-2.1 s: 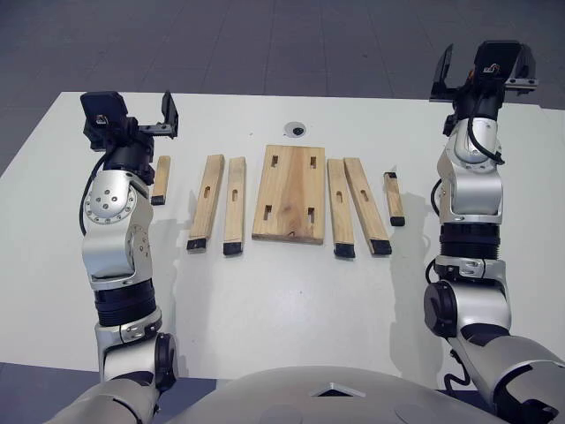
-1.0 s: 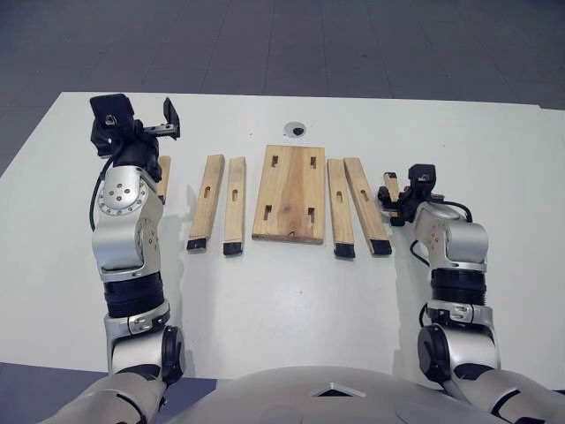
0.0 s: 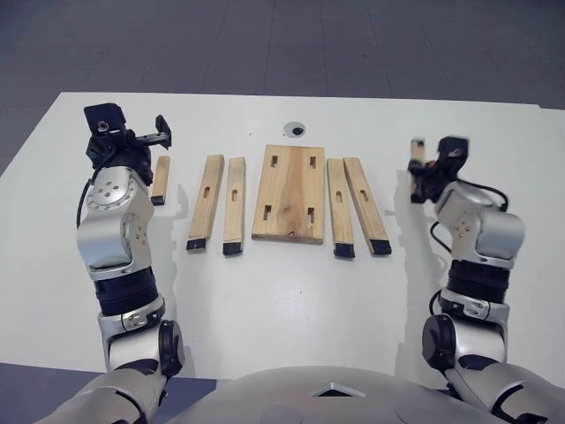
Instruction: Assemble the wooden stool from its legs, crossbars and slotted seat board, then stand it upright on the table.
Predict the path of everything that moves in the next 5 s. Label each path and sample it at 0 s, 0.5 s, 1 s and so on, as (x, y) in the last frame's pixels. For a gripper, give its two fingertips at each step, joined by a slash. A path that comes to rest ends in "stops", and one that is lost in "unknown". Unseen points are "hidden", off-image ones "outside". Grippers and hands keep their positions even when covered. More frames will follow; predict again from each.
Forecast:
short wooden crossbar: (418, 170) (339, 56) (310, 42) (299, 51) (286, 54) (256, 51) (216, 98) (182, 161) (188, 161) (187, 167) (189, 169)
left gripper: (95, 123)/(160, 116) (255, 20)/(305, 19) (291, 0)/(321, 0) (291, 3)/(307, 5) (273, 8)/(289, 12) (241, 9)/(258, 11) (201, 64)/(216, 65) (165, 136)/(177, 137) (172, 137)/(183, 138) (171, 144)/(182, 146) (173, 145)/(185, 147)
right gripper: (412, 162)/(428, 161) (328, 43)/(352, 34) (296, 41)/(320, 23) (284, 58)/(307, 36) (290, 84)/(314, 62) (311, 145)/(337, 120) (356, 138)/(402, 125) (403, 98)/(476, 101) (399, 102)/(470, 105) (396, 103)/(467, 106) (394, 103)/(465, 106)

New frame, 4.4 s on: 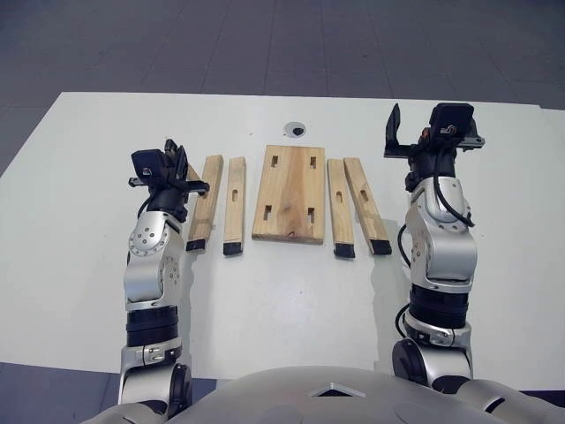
short wooden crossbar: (186, 167) (189, 169) (191, 170) (192, 168) (196, 168) (195, 172) (191, 177) (185, 182) (179, 186) (178, 184) (177, 182)
slotted wooden leg: (205, 202) (206, 203) (206, 203) (207, 203) (207, 203) (205, 204) (202, 204) (198, 205) (194, 206) stops
left gripper: (170, 144)/(182, 146) (173, 145)/(184, 147) (175, 146)/(187, 148) (177, 144)/(189, 146) (183, 145)/(195, 146) (182, 149)/(193, 151) (181, 160)/(193, 161) (183, 174)/(195, 176) (185, 189)/(198, 190) (169, 171)/(197, 171) (153, 154)/(196, 152)
right gripper: (396, 103)/(468, 106) (395, 103)/(465, 106) (393, 103)/(463, 105) (393, 103)/(463, 106) (392, 105)/(461, 108) (391, 105)/(461, 108) (388, 102)/(458, 104) (384, 96)/(454, 98) (380, 91)/(450, 92) stops

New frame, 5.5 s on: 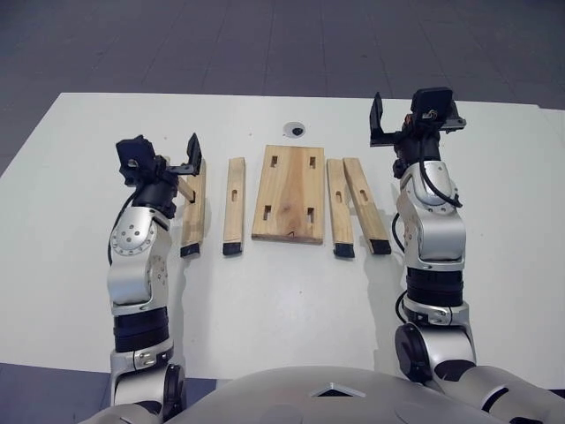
short wooden crossbar: (177, 179) (177, 179) (177, 179) (179, 179) (181, 179) (183, 178) (185, 178) (179, 178) (179, 177) (173, 62) (242, 49)
slotted wooden leg: (193, 208) (193, 208) (194, 208) (196, 208) (196, 207) (195, 207) (195, 207) (195, 207) (196, 203) (213, 91) (278, 80)
left gripper: (138, 136)/(195, 133) (110, 72)/(174, 70) (96, 30)/(163, 28) (133, 81)/(190, 78) (145, 132)/(201, 128) (150, 182)/(208, 179) (155, 233)/(215, 229) (170, 222)/(214, 225) (183, 220)/(201, 223) (189, 130)/(217, 135) (240, 117)/(268, 133)
right gripper: (378, 92)/(448, 92) (372, 97)/(440, 97) (367, 101)/(435, 100) (368, 99)/(437, 97) (370, 102)/(438, 101) (372, 108)/(439, 106) (374, 113)/(440, 111) (375, 112)/(441, 111) (375, 111)/(441, 110) (376, 62)/(395, 67) (352, 18)/(376, 19)

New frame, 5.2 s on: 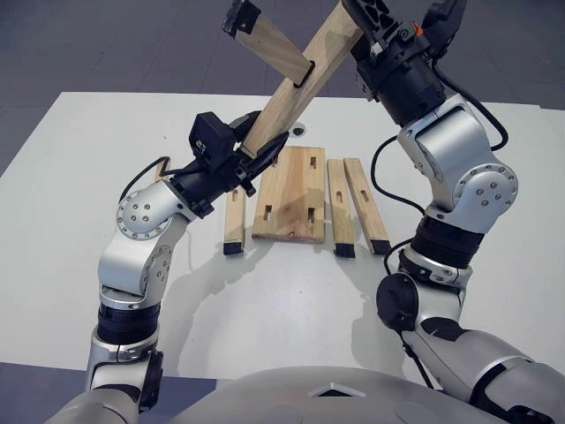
short wooden crossbar: (269, 44) (288, 66) (306, 87) (318, 114) (325, 146) (330, 154) (333, 148) (336, 138) (340, 146) (335, 155) (317, 169)
slotted wooden leg: (305, 76) (331, 78) (358, 80) (369, 107) (369, 151) (372, 162) (378, 151) (384, 140) (385, 148) (380, 156) (365, 156)
slotted wooden seat board: (291, 194) (291, 194) (291, 194) (291, 194) (291, 194) (295, 192) (301, 188) stops
left gripper: (260, 111)/(288, 132) (267, 130)/(291, 159) (274, 149)/(295, 186) (278, 164)/(296, 206) (279, 175)/(295, 221) (284, 181)/(299, 228) (291, 182)/(305, 230) (290, 180)/(302, 228) (289, 179)/(302, 226) (289, 178)/(302, 225) (272, 175)/(289, 220)
right gripper: (343, 0)/(369, 0) (357, 8)/(382, 13) (371, 17)/(396, 26) (380, 51)/(401, 63) (385, 103)/(401, 114) (390, 116)/(404, 126) (393, 102)/(409, 113) (402, 92)/(418, 104) (405, 103)/(421, 115) (399, 113)/(416, 123) (371, 116)/(393, 125)

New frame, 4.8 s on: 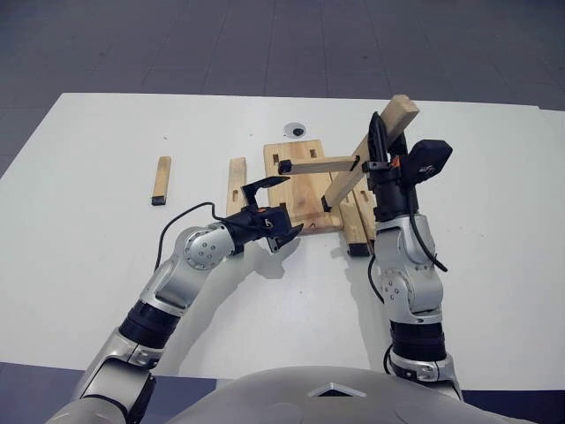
short wooden crossbar: (319, 164) (313, 175) (313, 182) stops
slotted wooden leg: (367, 154) (362, 160) (361, 163) stops
slotted wooden leg: (366, 206) (368, 206) (370, 206) (370, 206) (372, 205) (377, 202) (381, 200) (425, 121) (478, 22) (366, 9) (331, 18)
left gripper: (290, 178)/(304, 224) (245, 172)/(267, 214) (162, 64)/(224, 77) (144, 39)/(202, 29) (126, 27)/(181, 3) (104, 34)/(161, 8) (83, 41)/(142, 12) (68, 62)/(129, 34) (55, 87)/(119, 59) (234, 0)/(300, 0) (243, 0)/(296, 0)
right gripper: (376, 111)/(396, 121) (364, 122)/(387, 131) (360, 129)/(384, 135) (350, 139)/(386, 138) (350, 157)/(390, 150) (364, 184)/(397, 177) (379, 211)/(404, 204) (414, 147)/(443, 143) (455, 61)/(491, 59) (334, 11)/(388, 0) (321, 64)/(364, 32)

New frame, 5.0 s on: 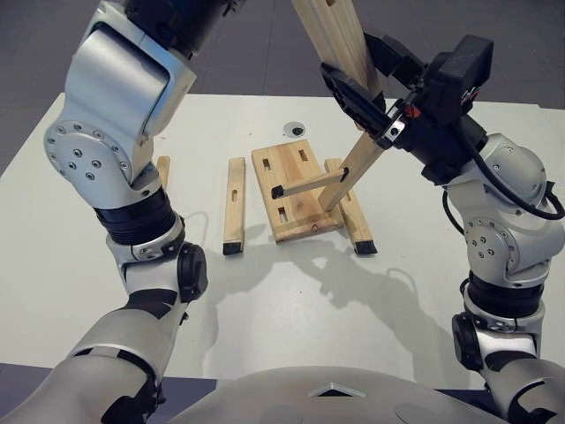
short wooden crossbar: (310, 184) (310, 184) (310, 184) (310, 184) (312, 184) (308, 181) (291, 168) (284, 163) (281, 164) (273, 167) (272, 169)
slotted wooden leg: (358, 163) (358, 163) (358, 163) (358, 163) (360, 163) (357, 162) (340, 153) (332, 151) (329, 152) (323, 156) (321, 157)
slotted wooden seat board: (296, 191) (296, 191) (296, 191) (296, 191) (296, 191) (294, 189) (287, 179) (284, 175) (281, 176) (277, 179) (276, 179)
slotted wooden leg: (331, 18) (322, 24) (298, 24) (213, 15) (131, 60) (139, 74) (170, 114) (197, 138) (214, 149) (205, 151) (215, 149)
left gripper: (243, 0)/(296, 0) (238, 0)/(273, 0) (212, 0)/(231, 0) (117, 3)/(128, 0) (88, 16)/(93, 2) (97, 35)/(104, 20) (136, 81)/(144, 70) (167, 107)/(176, 98) (184, 116)/(195, 109) (178, 114)/(190, 109) (189, 110)/(205, 107)
right gripper: (321, 64)/(364, 32) (319, 73)/(357, 41) (323, 92)/(354, 58) (341, 162)/(358, 119) (323, 257)/(338, 225) (305, 254)/(324, 231) (281, 235)/(305, 208) (283, 223)/(311, 202) (298, 217)/(330, 204) (298, 212)/(332, 200) (301, 200)/(336, 187)

